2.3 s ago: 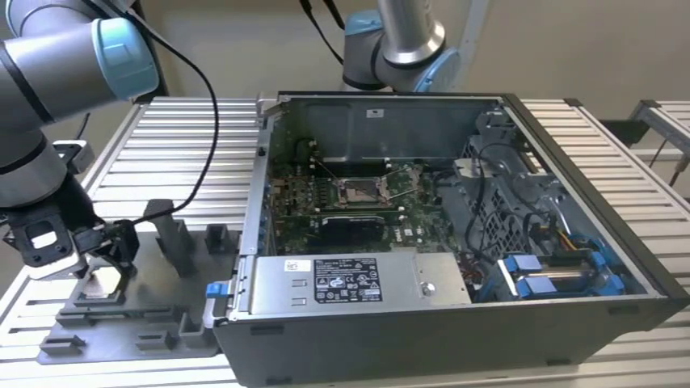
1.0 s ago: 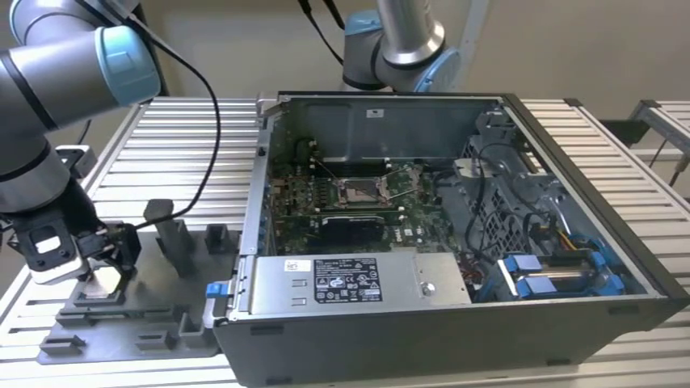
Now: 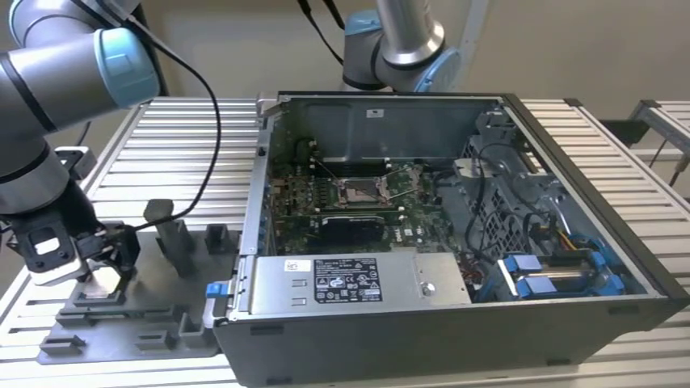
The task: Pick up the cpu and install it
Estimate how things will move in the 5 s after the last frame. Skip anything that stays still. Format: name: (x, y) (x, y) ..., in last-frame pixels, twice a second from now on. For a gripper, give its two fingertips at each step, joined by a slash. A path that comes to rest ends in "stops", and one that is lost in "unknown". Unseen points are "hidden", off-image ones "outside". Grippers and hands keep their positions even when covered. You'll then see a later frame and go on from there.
gripper: (132, 273)/(69, 275) (131, 275)/(67, 276) (131, 277)/(67, 278) (131, 277)/(67, 279) (131, 277)/(67, 279) (130, 277)/(67, 279) (130, 277)/(66, 279) (130, 277)/(66, 279) (130, 277)/(66, 279) (130, 277)/(66, 279) (106, 282)/(98, 282)

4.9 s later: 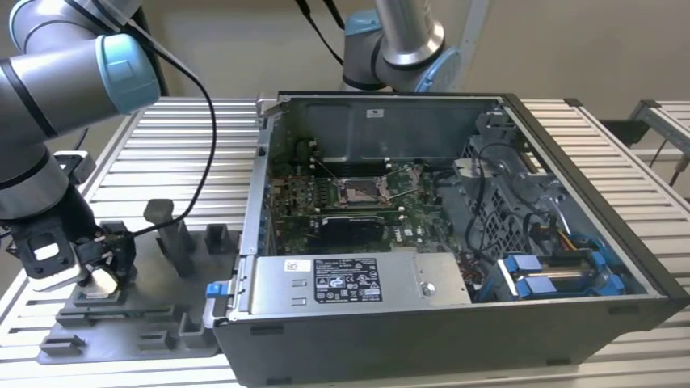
silver square CPU: (102, 282) (101, 282) (100, 282) (99, 282) (98, 281) (97, 278) (97, 275) (96, 272) (94, 267) (88, 261) (84, 257)
gripper: (130, 277)/(66, 279) (102, 283)/(102, 283) (101, 282)/(101, 282) (98, 282)/(98, 282) (98, 282)/(98, 282) (103, 281)/(103, 281) (106, 278)/(106, 278) (102, 271)/(102, 271) (96, 263)/(96, 263) (91, 257)/(91, 257) (86, 254)/(86, 254)

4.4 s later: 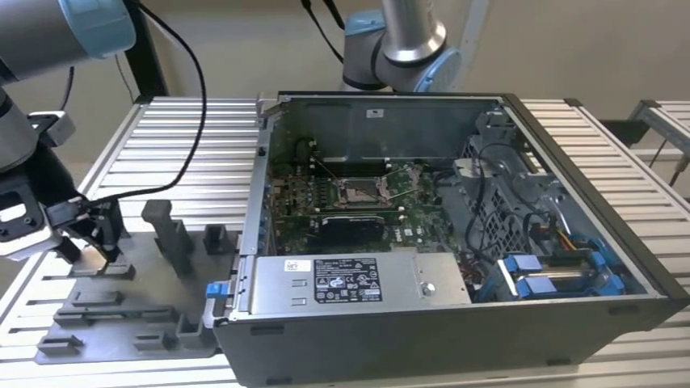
silver square CPU: (88, 262) (84, 258) (80, 253) (75, 247) (71, 241) (68, 237) (65, 233) (62, 229) stops
gripper: (92, 258)/(92, 258) (87, 255)/(87, 255) (83, 250)/(83, 250) (79, 243)/(79, 243) (75, 238)/(75, 238) (71, 234)/(71, 234) (69, 229)/(69, 229) (66, 224)/(66, 224) stops

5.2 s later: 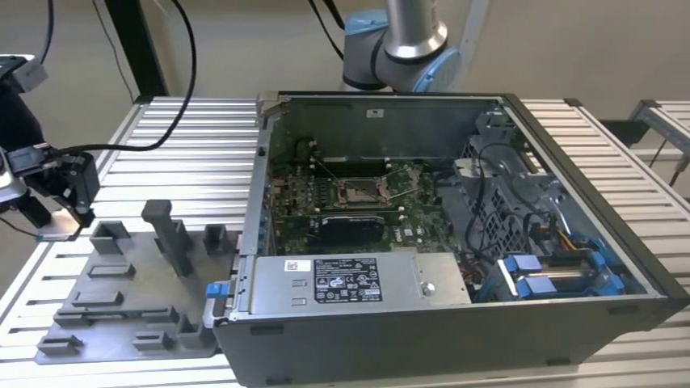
silver square CPU: (59, 226) (56, 222) (52, 217) (47, 213) (36, 199) (25, 184) (11, 165) (6, 152) (11, 149) (17, 146) (23, 143)
gripper: (65, 223)/(65, 223) (61, 217)/(61, 217) (61, 217)/(61, 217) (54, 207)/(54, 207) (44, 194)/(44, 194) (33, 178)/(33, 178) (21, 162)/(21, 162) (8, 144)/(8, 144) (6, 141)/(6, 141) (9, 141)/(9, 141) (32, 141)/(32, 141)

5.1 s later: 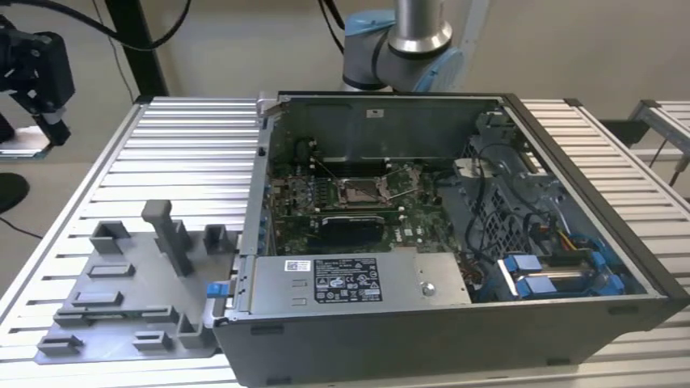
silver square CPU: (24, 142) (49, 142) (74, 142) (99, 141) (121, 141) (144, 141) (168, 140) (196, 139) (220, 139) (243, 139) (266, 138)
gripper: (36, 141)/(36, 141) (61, 141)/(61, 141) (85, 141)/(85, 141) (109, 141)/(109, 141) (133, 140)/(133, 140) (157, 140)/(157, 140) (180, 140)/(180, 140) (203, 140)/(203, 140) (226, 140)/(226, 140) (249, 140)/(249, 140) (271, 140)/(271, 140)

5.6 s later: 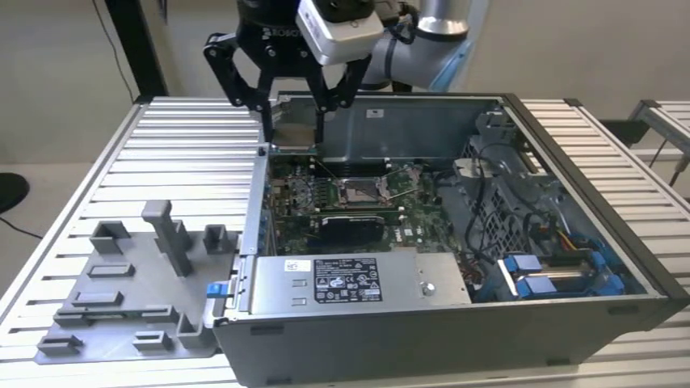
silver square CPU: (293, 138) (316, 139) (338, 138) (360, 138) (382, 137) (390, 137) (394, 133) (390, 124) (383, 116) (376, 109) (370, 103)
gripper: (298, 140)/(298, 140) (319, 140)/(319, 140) (341, 140)/(341, 140) (361, 140)/(361, 140) (382, 140)/(382, 140) (395, 140)/(395, 140) (393, 135)/(393, 135) (390, 127)/(390, 127) (382, 119)/(382, 119) (374, 112)/(374, 112) (367, 105)/(367, 105)

